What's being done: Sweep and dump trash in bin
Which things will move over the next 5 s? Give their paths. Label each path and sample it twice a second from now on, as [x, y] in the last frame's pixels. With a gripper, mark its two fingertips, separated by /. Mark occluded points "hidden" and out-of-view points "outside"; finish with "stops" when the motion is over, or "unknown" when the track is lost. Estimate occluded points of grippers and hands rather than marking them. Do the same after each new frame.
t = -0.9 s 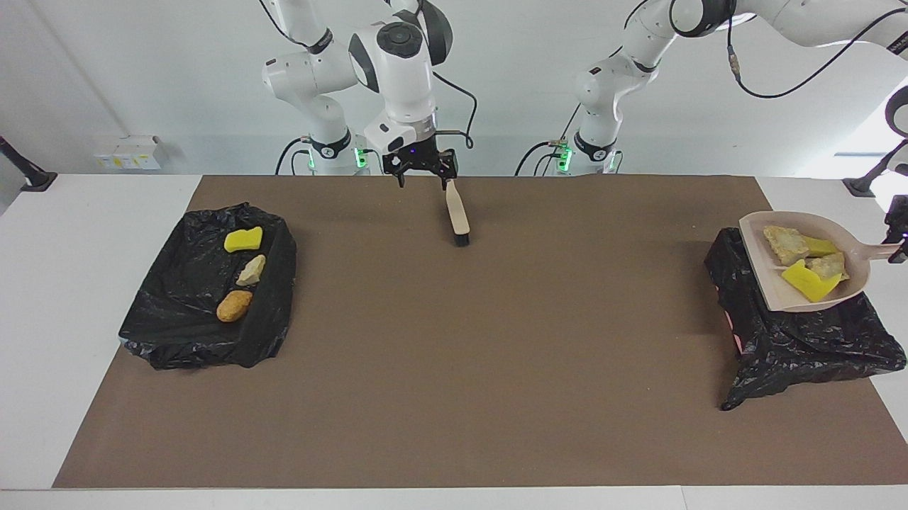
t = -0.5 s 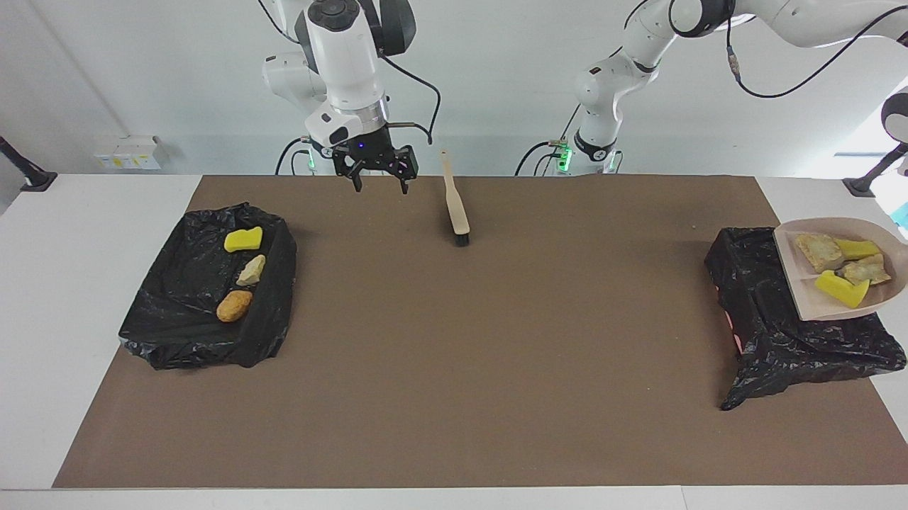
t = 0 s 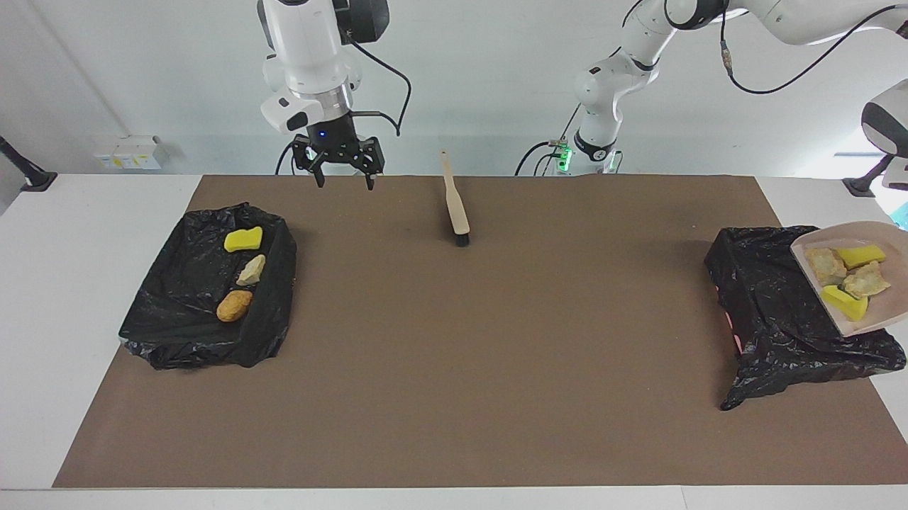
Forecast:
beige dustpan: [861, 276] [878, 259] [878, 251] [823, 262] [729, 276] [648, 296] [567, 317] [514, 319] [477, 317] [466, 317] [465, 319]
yellow and green sponge: [844, 302] [803, 326] stops
small yellow sponge: [860, 255] [830, 255] [833, 289] hidden [833, 289] stops
golden bread piece: [826, 265] [765, 275] [766, 273] hidden hidden [766, 273] stops
pale bread piece: [865, 281] [790, 296] [763, 300] [763, 300] hidden [763, 300] stops
robot's left gripper: outside outside outside [902, 200]/outside [770, 212]/[785, 220] [680, 231]/[696, 236] [568, 254]/[582, 256] [503, 258]/[516, 259] [468, 256]/[481, 256] [455, 272]/[476, 270] [499, 285]/[539, 277]
robot's right gripper: [323, 185]/[369, 187] [289, 171]/[338, 175] [236, 170]/[286, 171] [226, 172]/[277, 172] [218, 175]/[268, 175] [214, 175]/[264, 176] stops

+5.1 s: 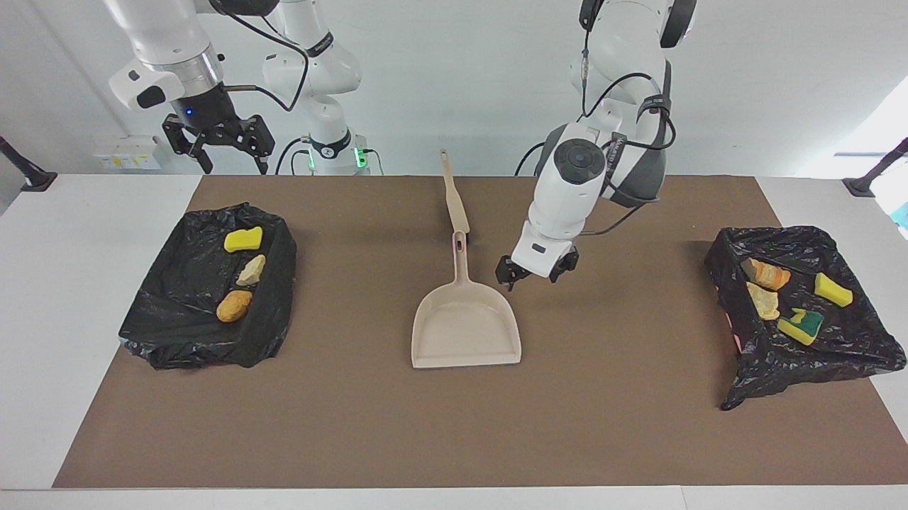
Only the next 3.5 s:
robot's left gripper: [510, 287]/[550, 280] [594, 303]/[636, 300] [661, 276]/[706, 280] [684, 244]/[731, 249] [699, 207]/[749, 211] [697, 199]/[746, 202] [697, 198]/[746, 201] [700, 191]/[750, 195]

